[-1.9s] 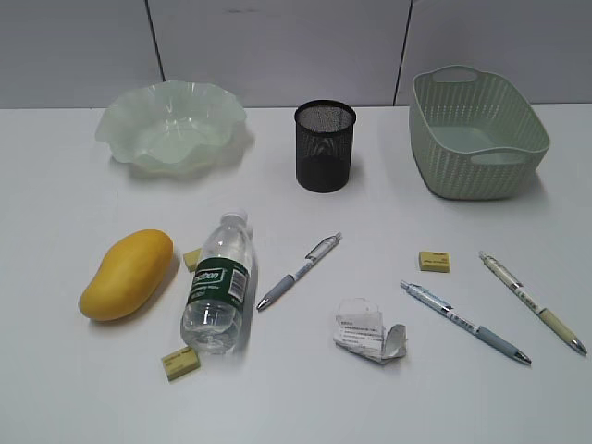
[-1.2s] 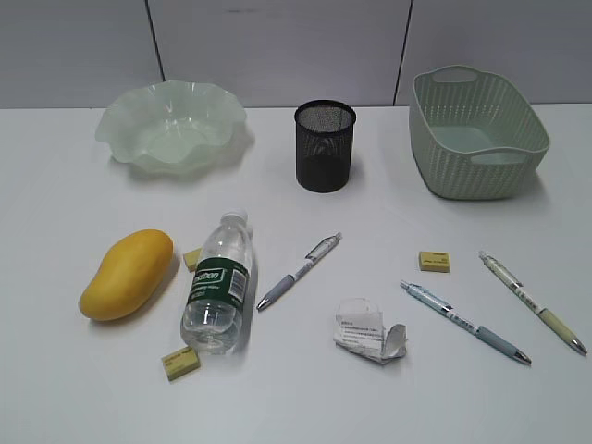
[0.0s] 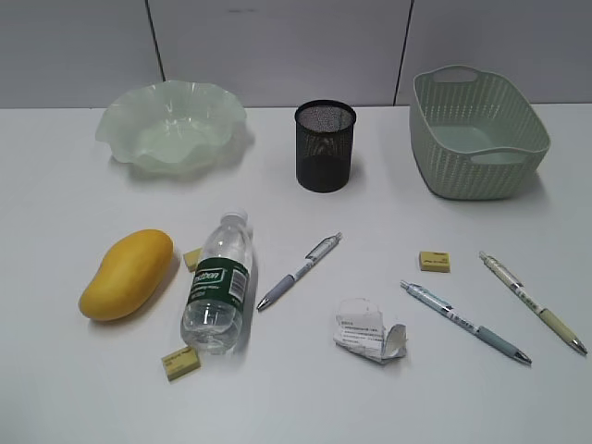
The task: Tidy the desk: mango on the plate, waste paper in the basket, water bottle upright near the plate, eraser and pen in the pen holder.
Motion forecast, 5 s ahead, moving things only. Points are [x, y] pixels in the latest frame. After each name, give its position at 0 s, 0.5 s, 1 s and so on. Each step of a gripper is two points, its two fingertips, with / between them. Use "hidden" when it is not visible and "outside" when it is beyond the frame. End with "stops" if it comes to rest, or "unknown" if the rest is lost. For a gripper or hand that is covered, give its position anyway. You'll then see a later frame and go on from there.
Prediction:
yellow mango: [126, 275] [126, 275] [126, 275] [126, 275] [126, 275] [126, 275] [116, 220] [102, 144] [129, 69] [156, 96] [163, 118]
robot's left gripper: outside outside [53, 221]/[112, 243] [110, 242]/[162, 258] [111, 254]/[164, 265] [117, 262]/[168, 273] [111, 261]/[161, 271] [84, 131]/[140, 135] [116, 48]/[165, 47] [148, 79]/[189, 79] [146, 103]/[185, 103]

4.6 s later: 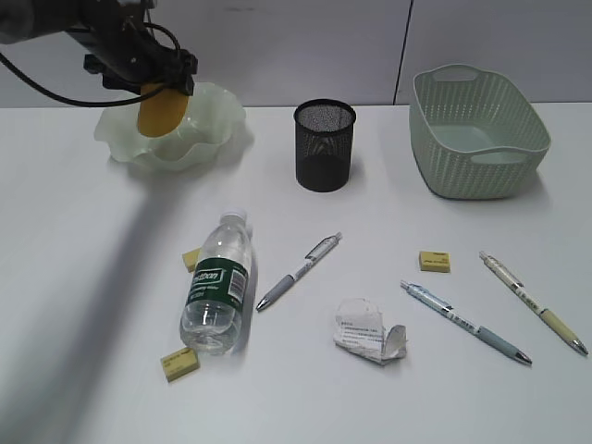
yellow mango: [164, 104] [164, 121] [165, 128] stops
robot's left gripper: [147, 88]/[188, 88] [147, 105]/[187, 103] [143, 112]/[184, 111] [143, 113]/[186, 113] [137, 112]/[181, 113] [113, 76]/[157, 75] [35, 35]/[83, 30] outside/[38, 58] outside outside outside

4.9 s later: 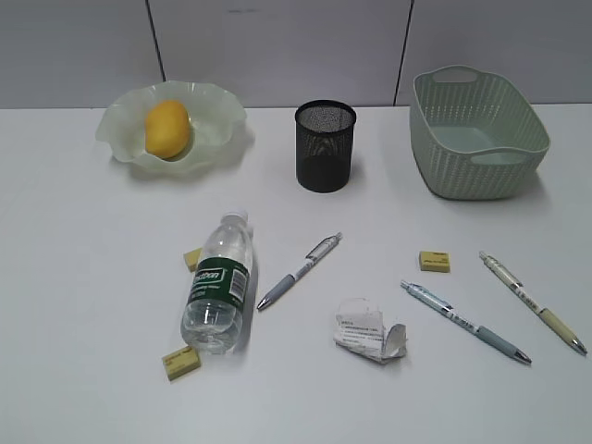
robot's right gripper: outside outside outside outside outside outside outside outside outside [452, 251]/[518, 236] [371, 289]/[418, 267]

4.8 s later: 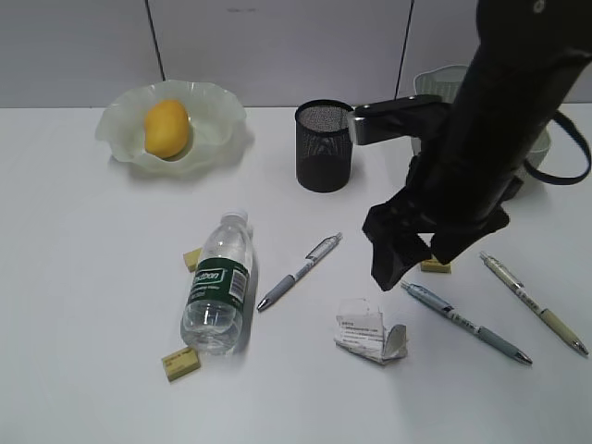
crumpled white paper: [369, 333] [370, 333] [371, 334] [371, 336] [368, 339] [364, 241] [449, 143] [514, 61] [478, 109] [468, 126] [468, 127]
robot's right gripper: [384, 276]/[437, 255] [343, 319]/[385, 292] [342, 333]/[380, 303] [338, 348]/[375, 322] [359, 335]/[360, 335] [336, 226]/[337, 226] [423, 82]/[424, 82] [513, 48]/[514, 48] [484, 65]/[514, 62] [492, 69]/[536, 67] [550, 39]/outside

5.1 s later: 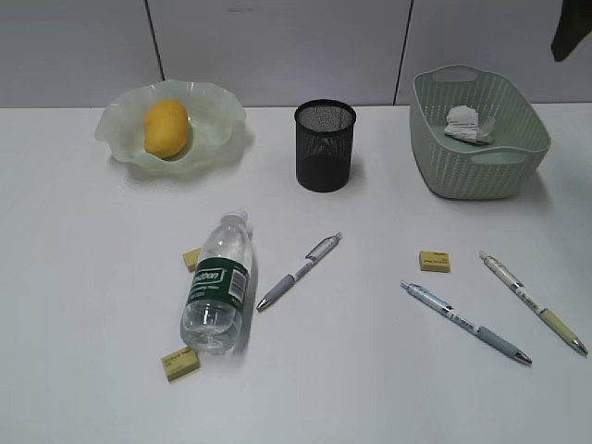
robot's right gripper: [563, 56]/outside outside outside stops

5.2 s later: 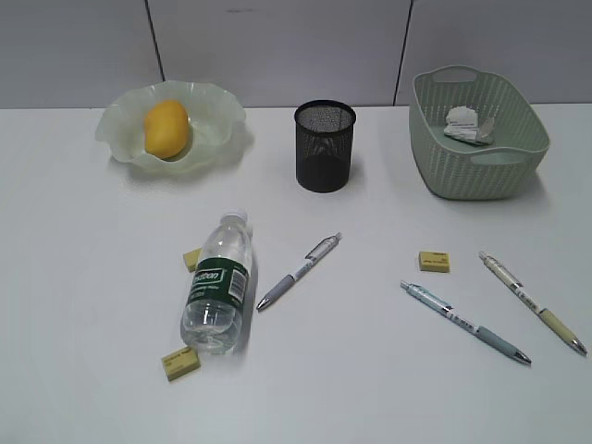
clear water bottle with green label: [218, 284] [218, 284] [218, 284] [218, 284] [218, 284] [218, 284] [216, 285] [214, 281] [217, 265] [221, 253] [228, 252]
robot's left gripper: outside outside outside [128, 202]/[192, 198] [195, 214]/[248, 215] [197, 241]/[247, 244] [202, 261]/[251, 267] [205, 263]/[248, 269] [204, 242]/[247, 247] [204, 228]/[248, 232] [208, 217]/[253, 222]

